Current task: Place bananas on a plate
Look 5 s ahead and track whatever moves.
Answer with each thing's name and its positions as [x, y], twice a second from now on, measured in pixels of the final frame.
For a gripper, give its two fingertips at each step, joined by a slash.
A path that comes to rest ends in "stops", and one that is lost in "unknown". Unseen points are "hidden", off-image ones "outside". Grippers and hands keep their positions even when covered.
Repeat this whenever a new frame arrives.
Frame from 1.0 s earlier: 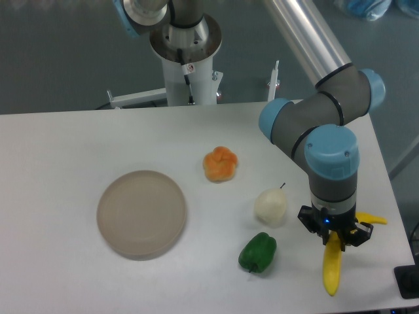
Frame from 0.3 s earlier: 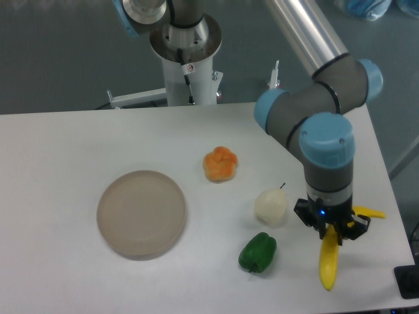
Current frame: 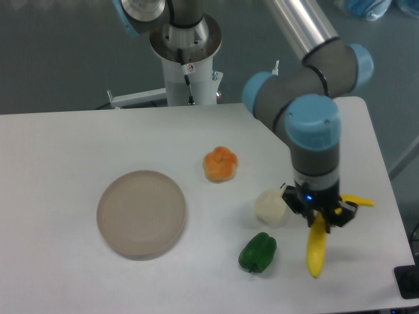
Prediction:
yellow banana: [324, 230] [264, 206] [189, 198] [172, 201] [155, 205] [141, 205] stops
gripper: [328, 230]/[316, 226] [272, 205]/[260, 202] [191, 198]/[179, 197] [150, 200]/[139, 200] [148, 208]/[138, 208] [143, 207]/[133, 206] [139, 205]/[129, 204] [140, 203]/[130, 202] [145, 203]/[128, 201] [155, 202]/[121, 199] [213, 202]/[178, 198]

